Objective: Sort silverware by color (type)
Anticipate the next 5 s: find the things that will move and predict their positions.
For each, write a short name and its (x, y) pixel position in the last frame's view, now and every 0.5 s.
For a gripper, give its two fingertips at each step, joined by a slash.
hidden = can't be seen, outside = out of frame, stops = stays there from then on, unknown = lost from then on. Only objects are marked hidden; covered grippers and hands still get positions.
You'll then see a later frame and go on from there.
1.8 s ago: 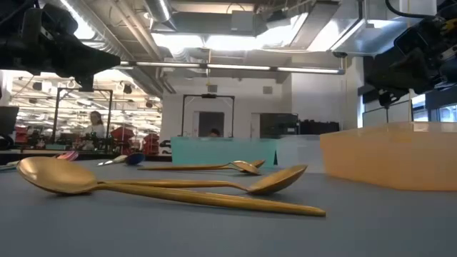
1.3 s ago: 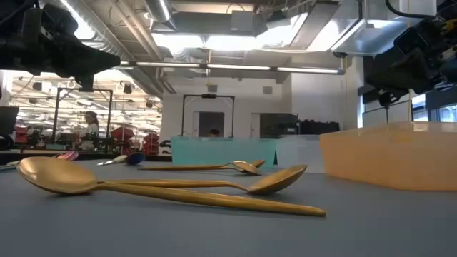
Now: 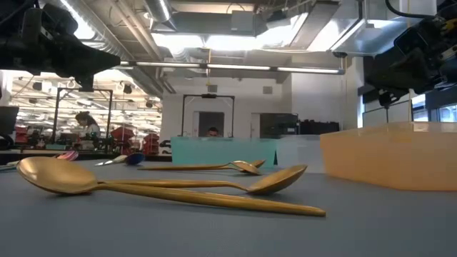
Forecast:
gold spoon: (218, 166) (218, 166) (218, 166) (218, 166) (218, 166) (218, 166) (218, 166) (218, 166) (218, 166) (218, 166) (223, 133)
robot's left gripper: (119, 61)/(119, 61) (119, 61)/(119, 61) (119, 60)/(119, 60) (118, 23)/(118, 23) (129, 27)/(129, 27) (136, 31)/(136, 31) (134, 28)/(134, 28) (137, 32)/(137, 31) stops
robot's right gripper: (369, 81)/(368, 81) (364, 71)/(364, 71) (360, 55)/(359, 55) (340, 57)/(340, 57) (295, 66)/(295, 66) (256, 77)/(256, 77) (217, 100)/(220, 105) (207, 140)/(211, 142) (208, 170)/(211, 170) (210, 175)/(211, 175) (210, 148)/(210, 148)

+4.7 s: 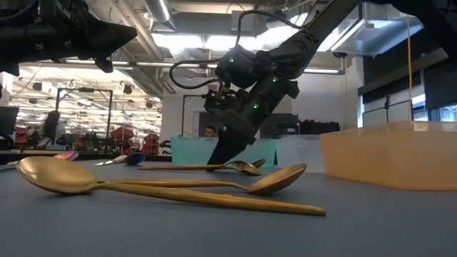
gold spoon: (218, 166) (226, 112) (252, 77) (305, 95) (338, 129) hidden hidden hidden hidden hidden hidden
robot's right gripper: (210, 174)/(210, 174) (208, 114)/(208, 114) (245, 72)/(245, 72) (308, 96)/(308, 96) (334, 134)/(334, 134) (341, 148)/(343, 147) (300, 108)/(304, 111) (243, 96)/(247, 100) (197, 123)/(202, 127) (194, 157)/(199, 158) (193, 163)/(198, 164)

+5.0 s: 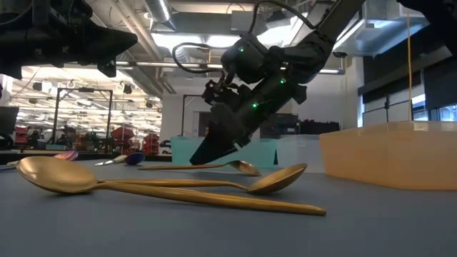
gold spoon: (205, 167) (201, 168) (201, 168) (203, 156) (232, 128) (295, 111) (339, 113) (350, 134) hidden hidden hidden
robot's right gripper: (193, 164)/(198, 164) (187, 161)/(193, 162) (189, 177)/(193, 176) (192, 172)/(193, 172) (220, 119)/(220, 119) (292, 90)/(292, 91) (326, 122)/(326, 122) (332, 141)/(332, 140) (317, 129)/(319, 129) (287, 79)/(286, 85) (252, 71)/(248, 79)

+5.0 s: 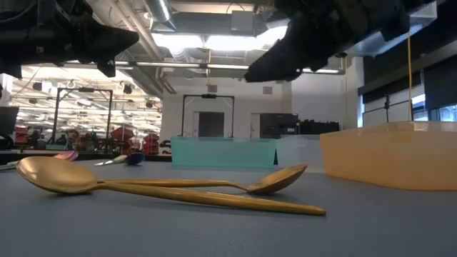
gold spoon: (210, 183) (210, 183) (210, 183) (205, 179) (203, 146) (224, 91) (263, 86) (313, 115) (343, 133) hidden hidden
gold spoon: (156, 191) (156, 191) (155, 191) (151, 192) (146, 192) stops
robot's left gripper: (138, 37)/(138, 36) (135, 36)/(135, 35) (136, 33)/(136, 33) (136, 33)/(135, 33) (135, 35)/(135, 35) (134, 42)/(134, 42) (130, 56)/(130, 56) (127, 57)/(127, 57) (130, 58)/(130, 57) (130, 58)/(130, 57) (130, 54)/(130, 54)
robot's right gripper: (249, 73)/(245, 80) (198, 131)/(196, 132) (176, 188)/(178, 183) (179, 197)/(179, 196) (194, 134)/(195, 134) (210, 93)/(210, 93) (263, 71)/(263, 71) (313, 113)/(313, 113) (325, 134)/(325, 134) (320, 128)/(321, 127) (279, 62)/(276, 70)

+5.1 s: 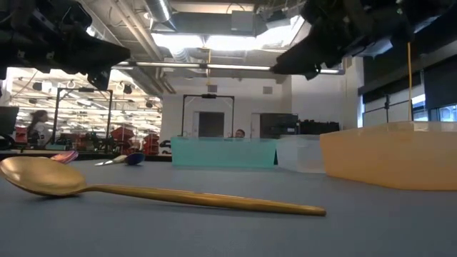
gold spoon: (146, 192) (146, 192) (146, 192) (146, 192) (138, 192) (129, 178) (174, 109) (252, 84) (312, 96) (327, 122) (333, 133)
robot's left gripper: (129, 53)/(129, 53) (118, 45)/(117, 44) (96, 12)/(96, 12) outside outside (48, 4)/(48, 4) (48, 3)/(48, 3) (46, 2)/(46, 2) (56, 7)/(56, 7) (68, 14)/(68, 14) (100, 28)/(100, 28)
robot's right gripper: (276, 63)/(272, 71) (227, 68)/(222, 75) (149, 71)/(155, 80) (113, 104)/(128, 114) (123, 217)/(135, 207) (134, 199)/(135, 198) (188, 103)/(188, 103) (256, 93)/(256, 93) (306, 99)/(306, 99) (322, 131)/(322, 130) (322, 135)/(323, 134)

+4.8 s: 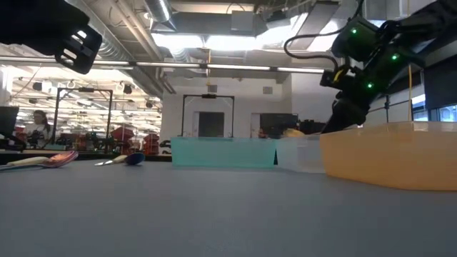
iridescent blue spoon: (131, 159) (131, 159) (131, 159) (131, 159) (133, 159) (135, 160) (139, 159) (143, 146) (153, 107) (177, 83) (196, 64)
white-handled knife: (113, 161) (113, 161) (113, 161) (113, 161) (112, 161) (111, 161) (109, 161) (98, 161) stops
robot's left gripper: (84, 21)/(84, 21) (143, 45)/(139, 41) (180, 70)/(178, 71) (149, 142)/(150, 146) (135, 148)/(135, 151) (141, 158)/(142, 162) (150, 161)/(151, 163) (157, 141)/(157, 142) (164, 91)/(164, 91) (180, 48)/(180, 48) (213, 54)/(213, 54)
robot's right gripper: (323, 134)/(323, 134) (308, 124)/(311, 123) (275, 74)/(274, 74) (263, 46)/(263, 48) (255, 15)/(255, 17) (255, 13)/(256, 12) (255, 13)/(256, 13) (255, 13)/(256, 12) (255, 14)/(256, 14) (255, 10)/(256, 10) (255, 10)/(256, 10)

